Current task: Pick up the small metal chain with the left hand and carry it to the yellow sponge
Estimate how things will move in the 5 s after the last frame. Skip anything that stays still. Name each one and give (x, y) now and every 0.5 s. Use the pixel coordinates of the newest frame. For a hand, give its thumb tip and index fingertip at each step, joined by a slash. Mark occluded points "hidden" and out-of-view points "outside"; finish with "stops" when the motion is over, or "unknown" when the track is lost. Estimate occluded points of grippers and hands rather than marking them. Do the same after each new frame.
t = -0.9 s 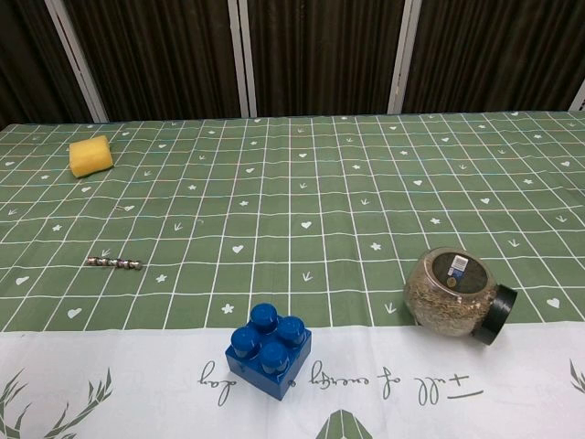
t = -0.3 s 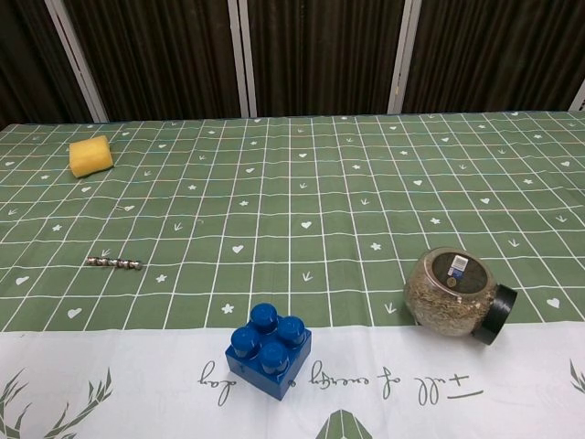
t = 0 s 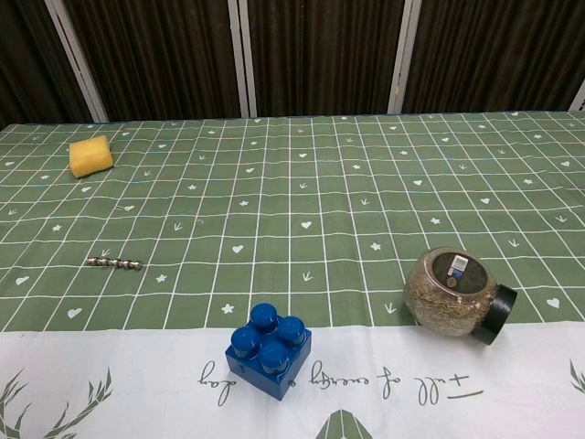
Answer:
small metal chain: (114, 263) (114, 263) (114, 263) (114, 263) (114, 263) (115, 263) (115, 260) (113, 209) (113, 161) (87, 157) (78, 157)
left robot hand: outside outside (2, 238)/(15, 225) (66, 246)/(74, 232) (83, 263)/(90, 252) (93, 265)/(96, 256) (90, 265)/(93, 256) (86, 207)/(90, 199) (89, 148)/(94, 142) (77, 141)/(81, 136) (70, 141)/(75, 137)

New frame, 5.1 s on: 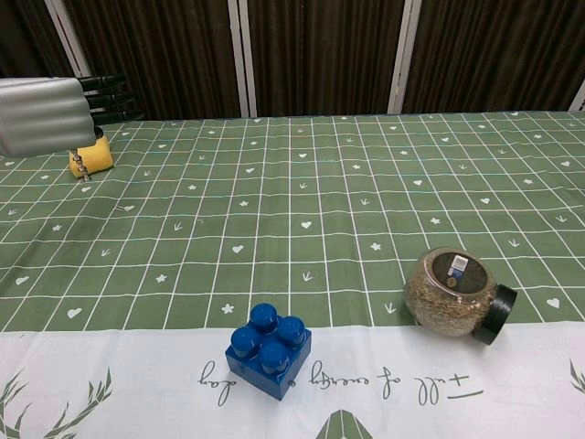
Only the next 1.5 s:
small metal chain: (77, 156) (86, 161) (83, 166) (93, 175)
left robot hand: (69, 141)/(74, 136) (79, 145)/(83, 141) (75, 151)/(80, 146) (85, 159)/(90, 155)

